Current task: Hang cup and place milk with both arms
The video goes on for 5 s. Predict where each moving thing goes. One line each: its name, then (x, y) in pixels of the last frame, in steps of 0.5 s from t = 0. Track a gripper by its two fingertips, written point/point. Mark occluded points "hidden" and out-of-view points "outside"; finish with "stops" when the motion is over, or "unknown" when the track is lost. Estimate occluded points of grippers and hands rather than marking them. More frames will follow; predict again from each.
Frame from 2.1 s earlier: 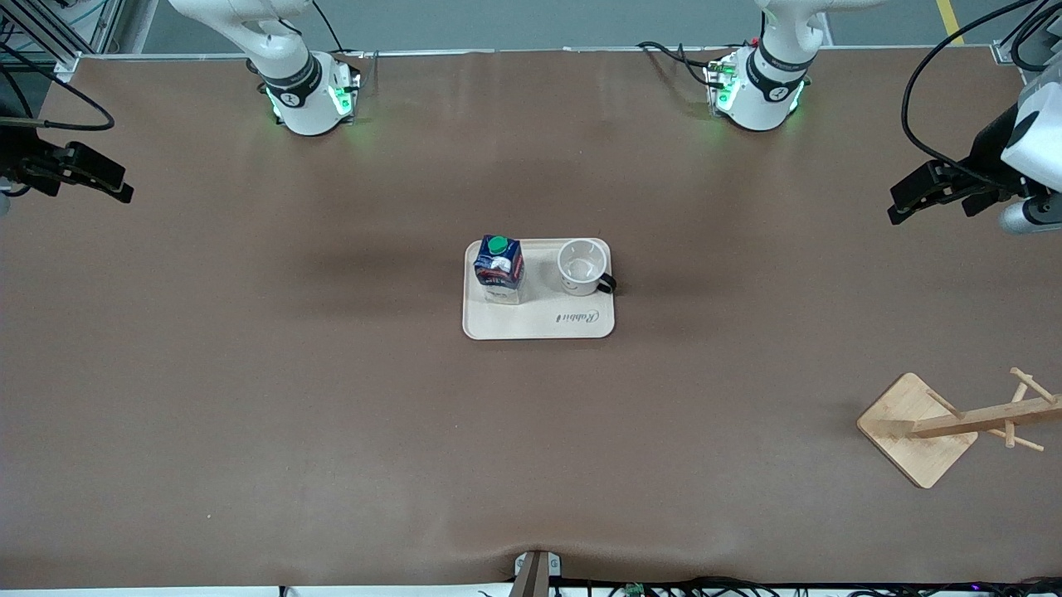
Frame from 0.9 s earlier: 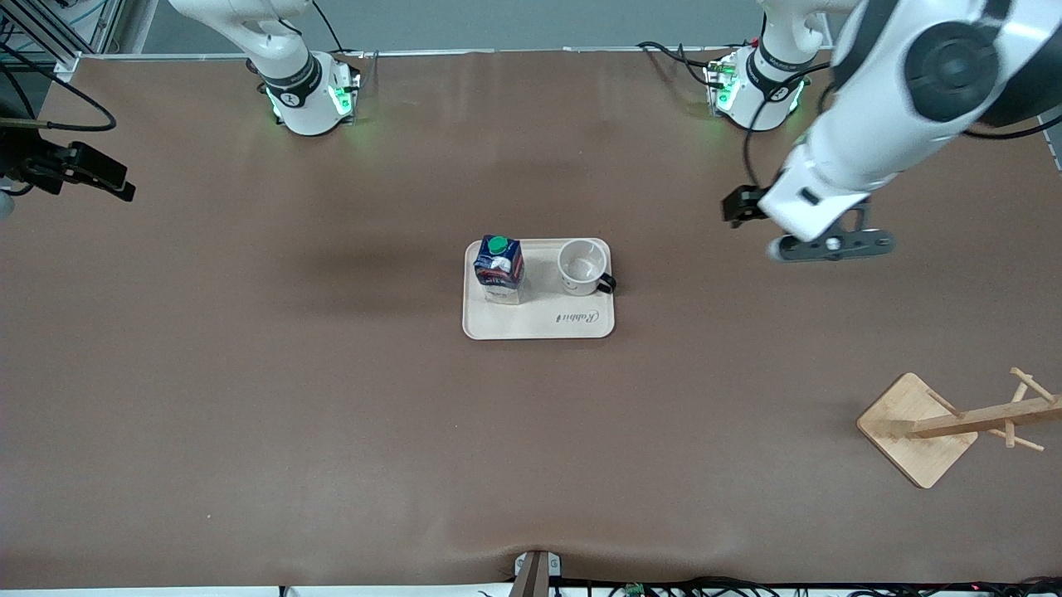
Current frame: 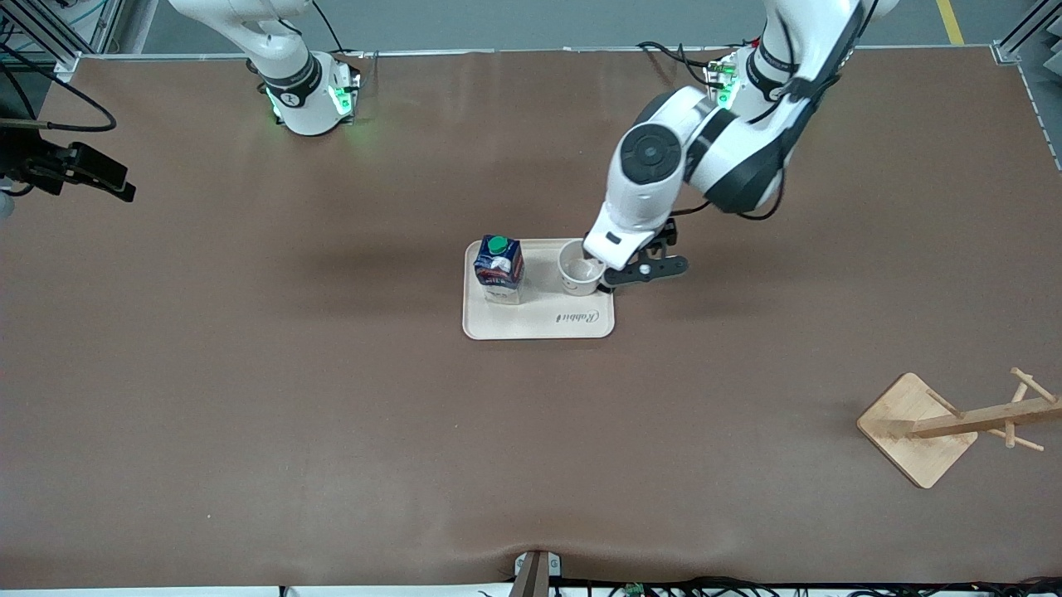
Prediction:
white smiley mug: (582, 267) (582, 267) (582, 267) (576, 275) (617, 289) (701, 285) (794, 285) (885, 290) (943, 293) (978, 304) (992, 325)
robot's left gripper: (600, 257)/(648, 249) (580, 260)/(619, 245) (588, 256)/(607, 246) (595, 262)/(597, 261) (633, 282)/(636, 281) (731, 277)/(734, 277) (838, 289)/(842, 289) (927, 297)/(932, 297) (992, 297)/(996, 298) (1020, 324)/(1025, 325) (1031, 342)/(1036, 343)
robot's right gripper: (64, 189)/(130, 195) (96, 218)/(158, 224) (91, 238)/(153, 241) (127, 235)/(184, 236) (148, 242)/(204, 241) (218, 286)/(269, 281) (298, 309)/(348, 311) (405, 270)/(455, 281) (453, 255)/(503, 264) (476, 255)/(523, 262) (490, 266)/(523, 280)

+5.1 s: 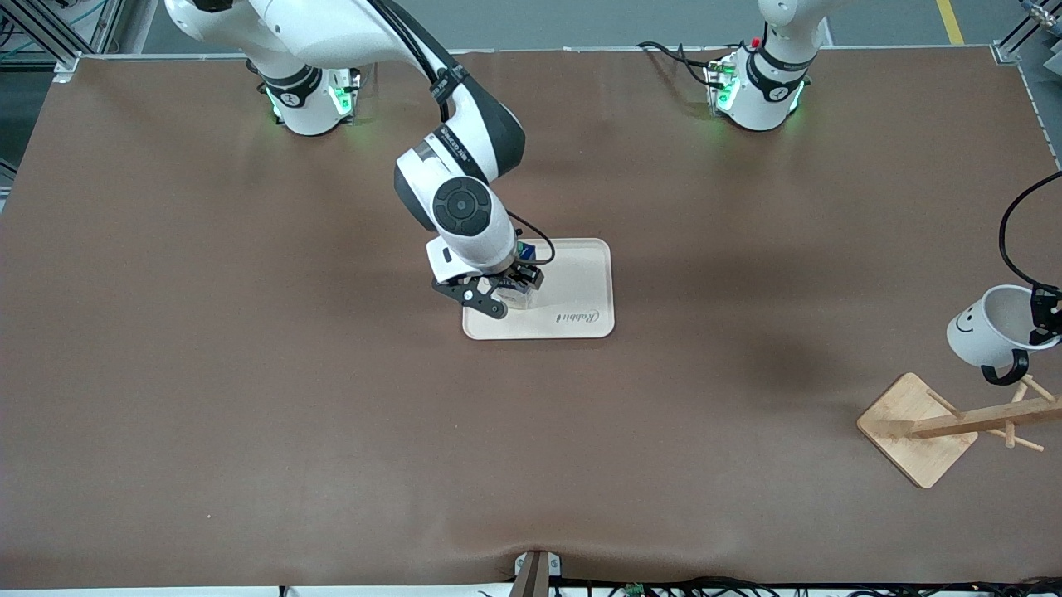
white smiley mug: (994, 328) (994, 340) (1001, 340) (995, 368) (991, 394) (987, 403) (987, 400) (995, 382) stops
blue milk carton: (514, 275) (503, 255) (398, 277) (278, 295) (229, 299) (223, 294) (224, 289) stops
robot's left gripper: (1033, 343)/(1038, 344) (1032, 354)/(1037, 356) (1040, 354)/(1045, 355) (1018, 351)/(1051, 364) (973, 337)/(1037, 354) (941, 300)/(1006, 308) (903, 293)/(964, 286) (902, 291)/(964, 283) (911, 268)/(978, 261) (900, 256)/(972, 251) (895, 246)/(971, 242)
robot's right gripper: (490, 267)/(523, 281) (476, 252)/(506, 268) (368, 271)/(398, 291) (228, 294)/(263, 306) (187, 307)/(220, 312) (178, 300)/(209, 304) (186, 287)/(215, 292) (185, 281)/(215, 287) (181, 274)/(222, 283) (176, 272)/(218, 282) (153, 274)/(201, 282)

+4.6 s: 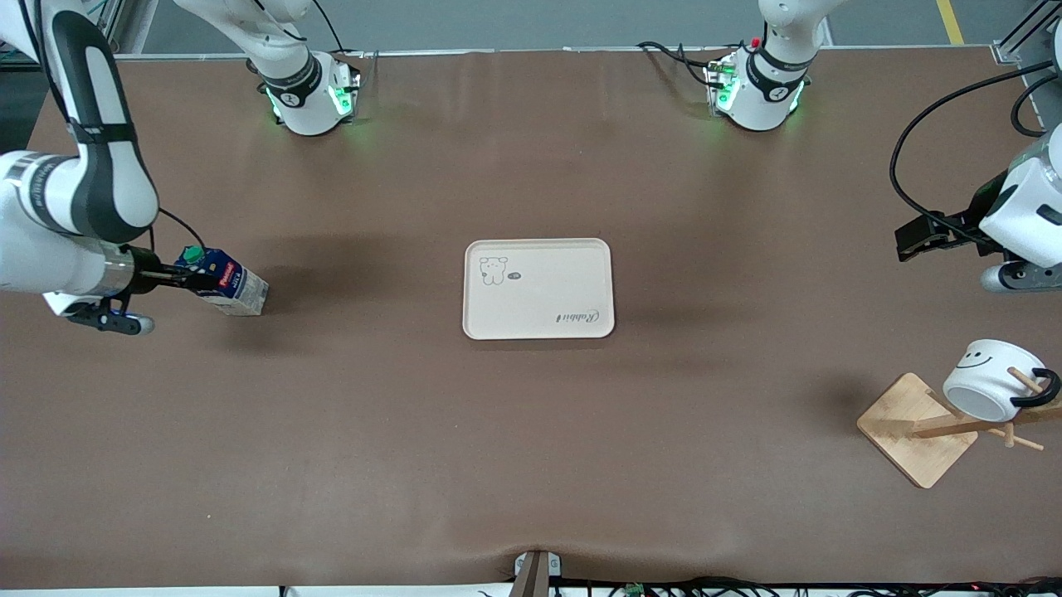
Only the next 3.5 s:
robot's left gripper: (902, 255)/(974, 251) (895, 244)/(972, 239) (901, 227)/(978, 220) (903, 205)/(981, 199) (899, 207)/(974, 201) (891, 212)/(960, 208) (899, 210)/(969, 206) (904, 210)/(975, 205)
robot's right gripper: (170, 273)/(213, 282) (154, 274)/(202, 283) (111, 278)/(168, 280) (51, 290)/(117, 290) (51, 242)/(117, 241) (15, 206)/(85, 213) (38, 181)/(107, 187) (32, 161)/(103, 160)

